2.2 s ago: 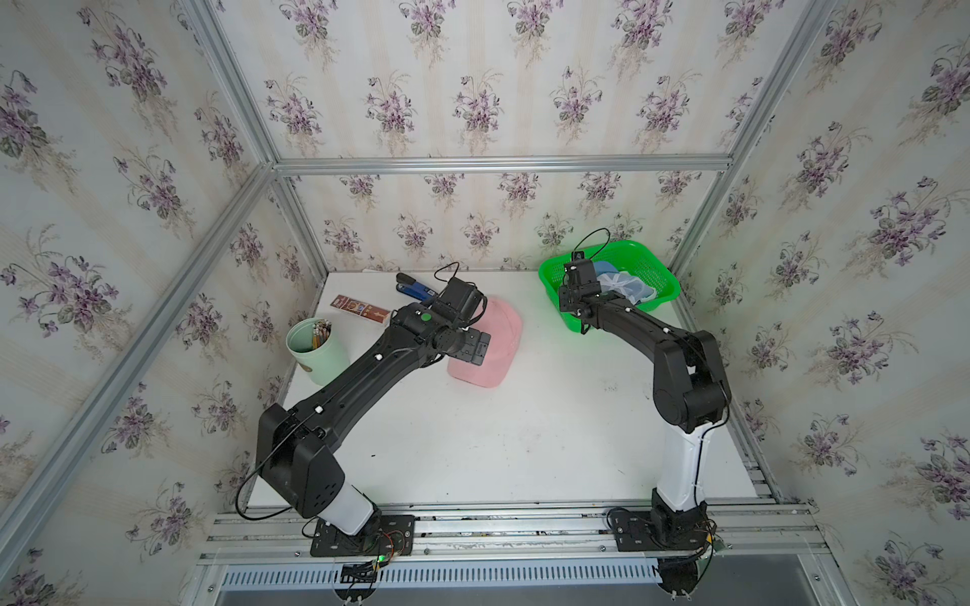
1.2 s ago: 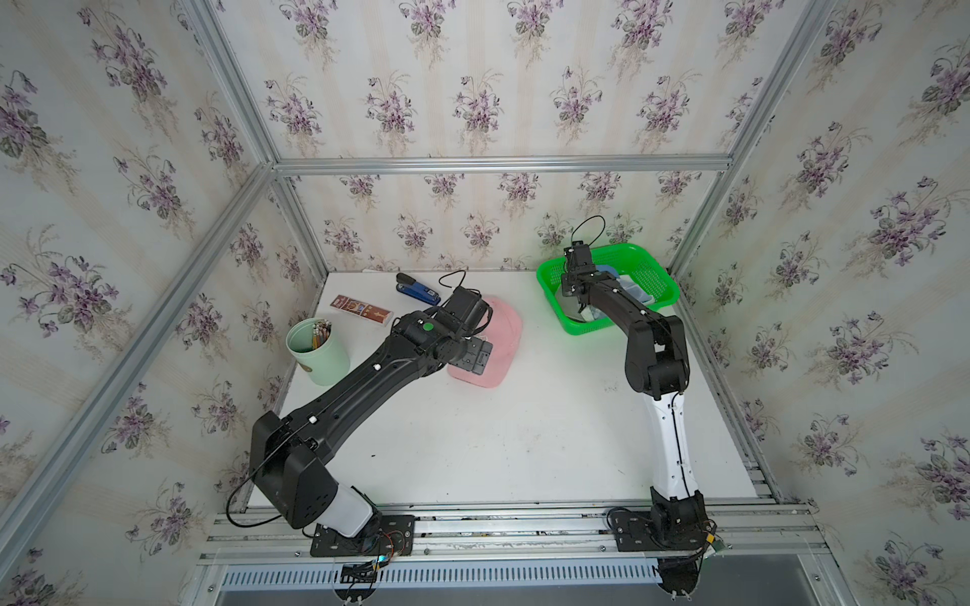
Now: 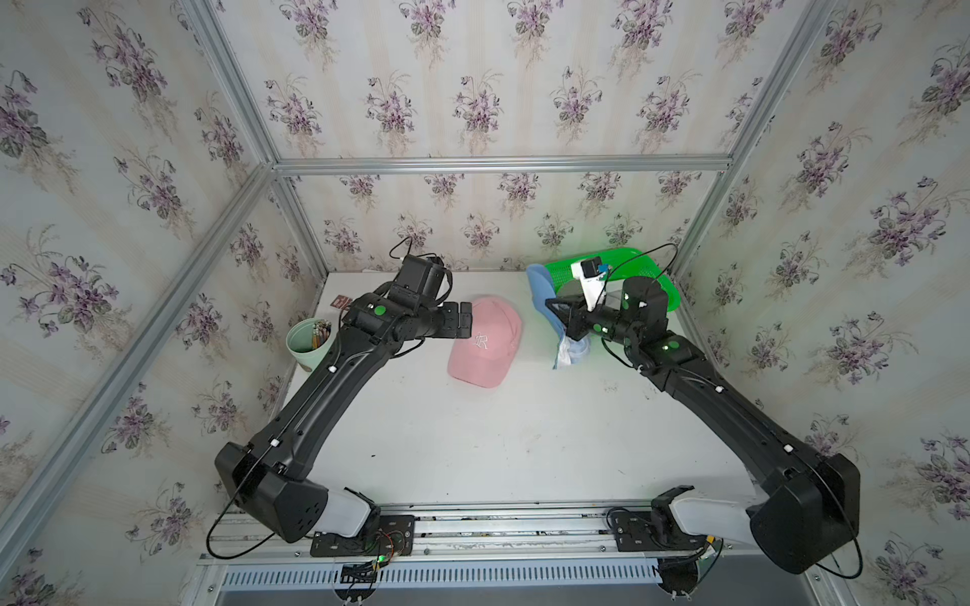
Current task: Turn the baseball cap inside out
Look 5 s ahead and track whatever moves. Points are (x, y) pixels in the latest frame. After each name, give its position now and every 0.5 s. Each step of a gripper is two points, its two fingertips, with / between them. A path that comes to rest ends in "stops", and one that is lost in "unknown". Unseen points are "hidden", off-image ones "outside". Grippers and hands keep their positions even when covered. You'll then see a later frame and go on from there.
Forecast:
light blue baseball cap: (559, 312) (512, 351) (494, 355) (485, 351) (482, 345) (485, 351) (483, 356) (473, 347) (462, 334) (453, 323) (443, 311)
robot's left gripper: (430, 320)/(471, 320) (441, 336)/(479, 329) (445, 344)/(475, 330) (453, 346)/(467, 339) (456, 338)/(458, 337) (453, 327)/(455, 327) (451, 325)/(454, 326) (471, 329)/(473, 330) (444, 317)/(447, 318) (436, 300)/(439, 300) (408, 304)/(411, 302)
robot's right gripper: (547, 302)/(548, 301) (495, 356)/(496, 355) (483, 365)/(484, 363) (465, 368)/(467, 365) (462, 375)/(472, 360) (512, 379)/(515, 376) (518, 376)/(519, 376) (472, 355)/(473, 354) (465, 338)/(471, 334) (527, 361)/(538, 354) (483, 352)/(504, 341)

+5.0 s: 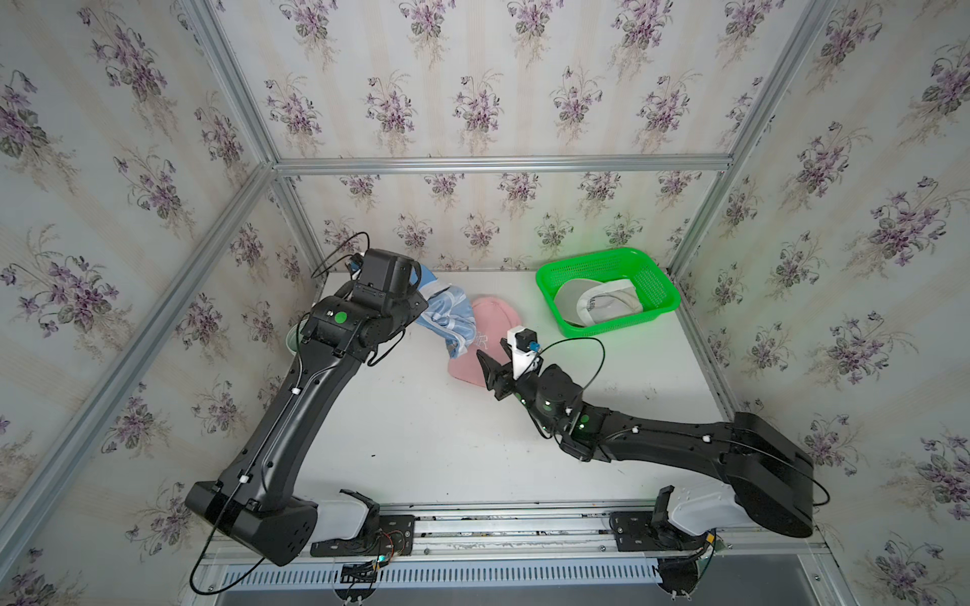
light blue baseball cap: (443, 311) (429, 308) (432, 313) (432, 321) (433, 331) (433, 340) (449, 344) (467, 358) (473, 366) (472, 351) (466, 329)
robot's left gripper: (407, 304)/(409, 302) (393, 302)/(395, 300) (399, 302)/(401, 300) (399, 305)/(401, 303) (418, 297)/(421, 296) (429, 297)/(432, 298) (427, 301)/(430, 303) (465, 334)/(466, 336) (465, 335)/(466, 338) (456, 320)/(458, 322) (438, 282)/(440, 284)
robot's right gripper: (478, 351)/(501, 341) (449, 342)/(476, 334) (443, 342)/(476, 333) (455, 323)/(471, 320) (466, 354)/(472, 346) (466, 395)/(470, 380) (496, 378)/(508, 357) (517, 367)/(528, 344) (512, 387)/(516, 364) (505, 367)/(505, 365) (497, 298)/(498, 298)

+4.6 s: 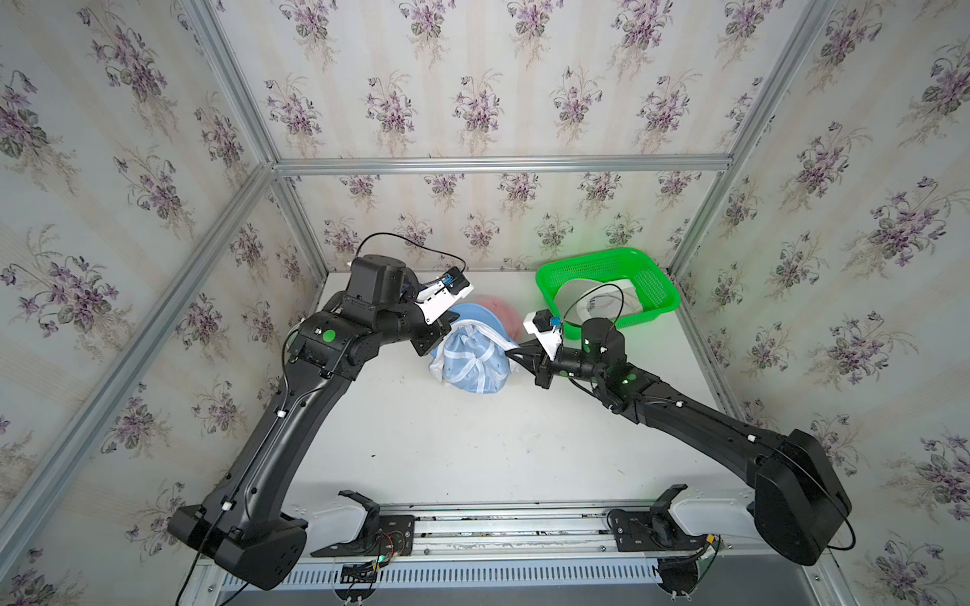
light blue baseball cap: (471, 348) (465, 324) (459, 300) (471, 332) (483, 347) (480, 348) (480, 343) (479, 339) (477, 326) (476, 298) (477, 297)
robot's left gripper: (453, 312)/(455, 314) (435, 281)/(438, 283) (429, 273)/(431, 275) (444, 294)/(446, 297) (452, 298)/(453, 301) (449, 296)/(450, 298) (447, 292)/(449, 295) (449, 295)/(450, 297) (443, 289)/(445, 291) (447, 268)/(449, 270) (444, 268)/(446, 270)
robot's right gripper: (507, 351)/(508, 350) (495, 294)/(498, 294) (498, 315)/(523, 306) (542, 339)/(560, 318) (529, 378)/(535, 347) (531, 390)/(530, 357) (532, 388)/(532, 356) (528, 371)/(527, 351) (521, 343)/(522, 341) (511, 299)/(513, 298) (508, 300)/(521, 298)

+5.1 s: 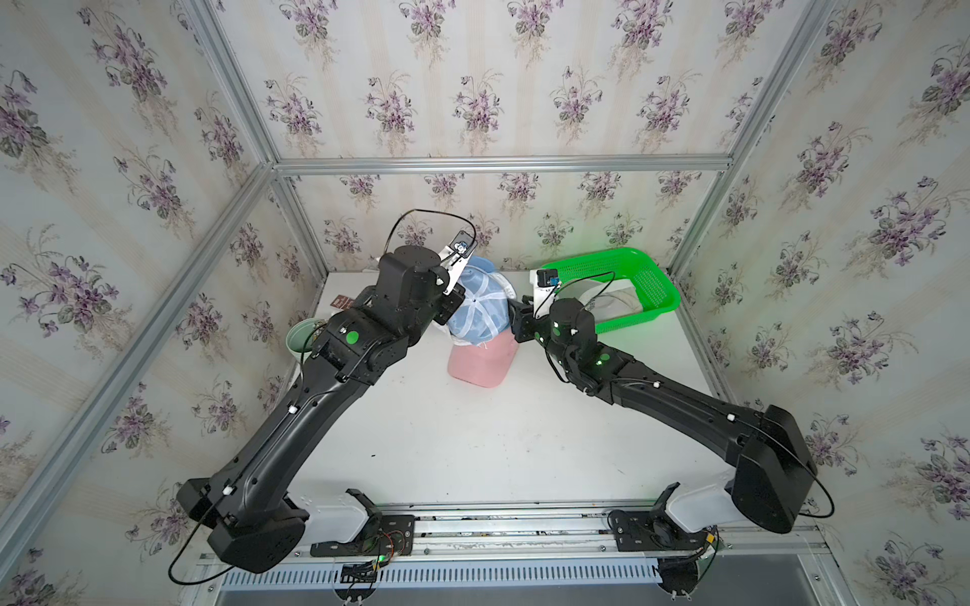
light blue baseball cap: (477, 298) (483, 295) (487, 290) (482, 282) (463, 278) (470, 283) (470, 280) (464, 273) (470, 286) stops
robot's left gripper: (443, 268)/(446, 270) (449, 259)/(451, 261) (460, 269)/(463, 271) (460, 273)/(463, 274) (425, 259)/(428, 260) (441, 264)/(444, 265) (442, 267)/(445, 267) (444, 266)/(447, 267) (436, 269)/(439, 269) (446, 276)/(449, 277) (448, 277)/(451, 277)
robot's right gripper: (506, 301)/(523, 298) (514, 311)/(516, 310) (472, 280)/(473, 280) (451, 268)/(452, 267) (491, 312)/(502, 304) (486, 322)/(487, 321) (449, 309)/(450, 308) (428, 276)/(433, 272) (471, 317)/(485, 305) (481, 287)/(482, 287) (462, 265)/(463, 264)

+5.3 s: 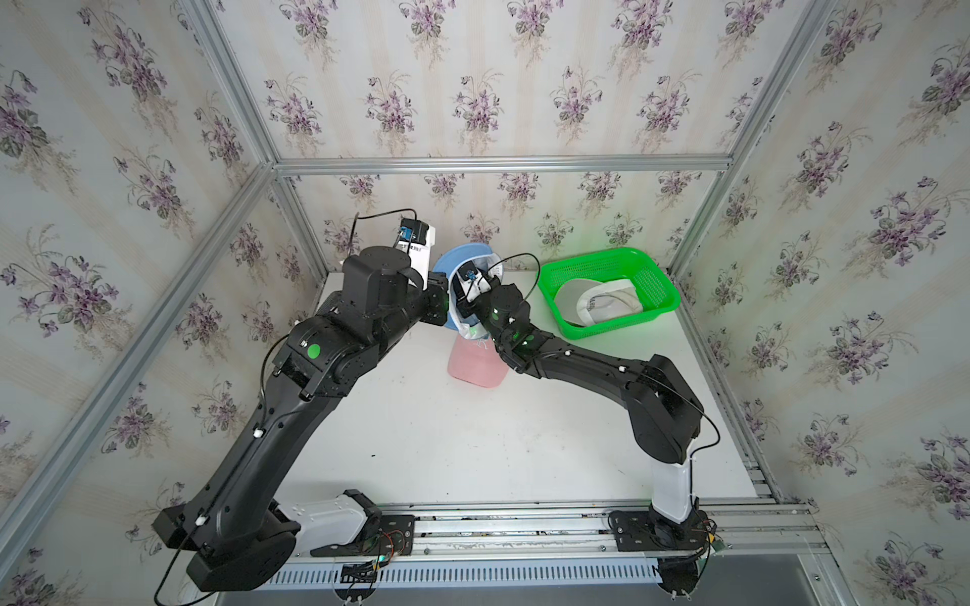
light blue baseball cap: (465, 289) (465, 291) (478, 301) (479, 300) (479, 298) (480, 298) (487, 298) (489, 297) (493, 296) (499, 294) (500, 290)
robot's left gripper: (441, 276)/(444, 276) (433, 267)/(436, 267) (445, 273)/(448, 274) (451, 273)/(454, 274) (436, 269)/(439, 271) (453, 274)/(456, 276) (458, 271)/(461, 272) (458, 271)/(461, 273) (454, 267)/(457, 269) (471, 275)/(474, 276) (474, 264)/(477, 266)
robot's right gripper: (453, 271)/(465, 263) (496, 316)/(516, 304) (510, 308)/(532, 298) (497, 298)/(503, 295) (505, 305)/(507, 304) (498, 306)/(510, 305) (502, 312)/(518, 310) (503, 298)/(505, 298) (514, 315)/(515, 315) (510, 307)/(525, 308) (521, 317)/(524, 317)

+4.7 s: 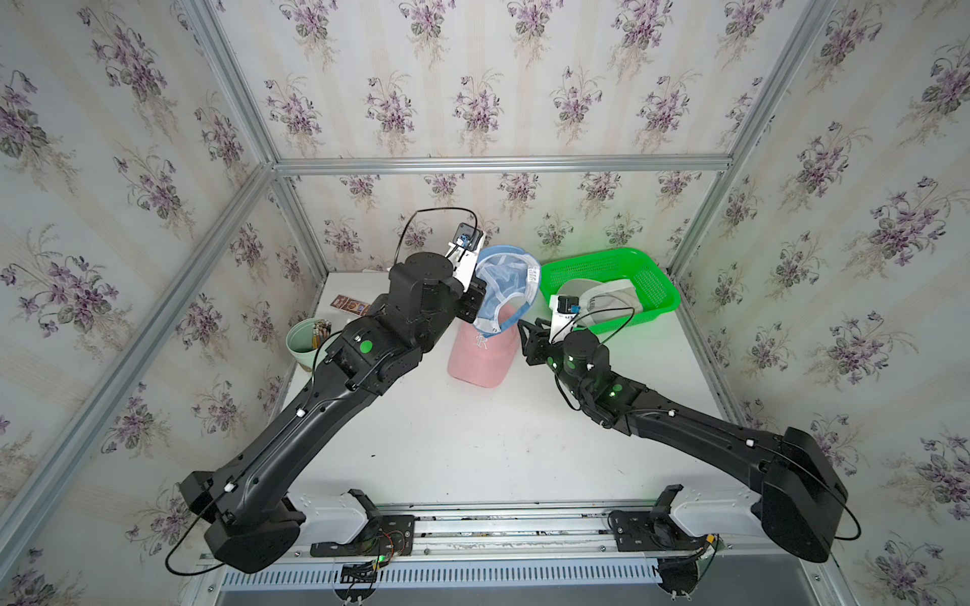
light blue baseball cap: (500, 291) (500, 288) (499, 286) (496, 285) (493, 285) (502, 288) (490, 294) (485, 301) (484, 299) (478, 301) (480, 309)
robot's left gripper: (471, 264)/(474, 266) (474, 265)/(477, 266) (475, 268)/(478, 270) (475, 272)/(478, 273) (468, 261)/(471, 263) (476, 265)/(480, 266) (458, 267)/(461, 268) (457, 277)/(460, 278) (453, 282)/(456, 283) (445, 277)/(448, 278) (454, 281)/(457, 282)
robot's right gripper: (520, 321)/(537, 320) (498, 306)/(499, 306) (497, 287)/(498, 287) (490, 299)/(498, 296) (513, 304)/(513, 303) (469, 299)/(470, 299) (473, 302)/(473, 301) (482, 281)/(483, 280) (468, 256)/(469, 256) (470, 289)/(471, 289) (449, 315)/(450, 314)

